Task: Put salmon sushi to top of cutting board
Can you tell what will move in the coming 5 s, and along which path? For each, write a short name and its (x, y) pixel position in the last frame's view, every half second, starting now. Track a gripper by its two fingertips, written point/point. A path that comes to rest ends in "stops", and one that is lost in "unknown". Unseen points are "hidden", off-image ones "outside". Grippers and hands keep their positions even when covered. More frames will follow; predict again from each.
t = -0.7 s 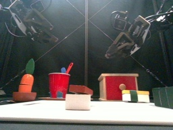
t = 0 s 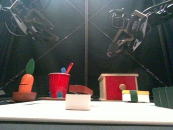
salmon sushi toy: (79, 98) (79, 98) (79, 98) (79, 98) (79, 98) (81, 95) (85, 89) (90, 82) (99, 74) (120, 68) (123, 73)
left gripper: (52, 28)/(58, 39) (53, 30)/(57, 41) (53, 34)/(57, 44) (54, 42)/(56, 47) (55, 47)/(55, 48) (54, 48)/(54, 49) (54, 47)/(53, 48) (54, 45)/(53, 47) (53, 39)/(54, 45) (53, 31)/(55, 41) (53, 30)/(55, 40)
right gripper: (108, 54)/(109, 56) (117, 54)/(120, 59) (118, 55)/(127, 64) (91, 66)/(118, 81) (69, 84)/(105, 96) (64, 90)/(100, 100) (70, 88)/(101, 91) (76, 86)/(102, 82) (91, 77)/(107, 73) (117, 70)/(122, 68) (122, 75)/(124, 74)

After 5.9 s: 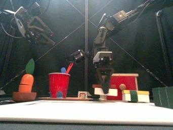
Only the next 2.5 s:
salmon sushi toy: (105, 90) (102, 97) stops
left gripper: (52, 34)/(54, 44) (52, 34)/(54, 44) (52, 34)/(55, 44) (53, 30)/(55, 41) (54, 27)/(56, 38) (54, 24)/(57, 35)
right gripper: (106, 94)/(105, 92) (103, 96)/(102, 95) (100, 90)/(99, 91) (105, 73)/(103, 79) (109, 56)/(107, 66) (114, 40)/(111, 53)

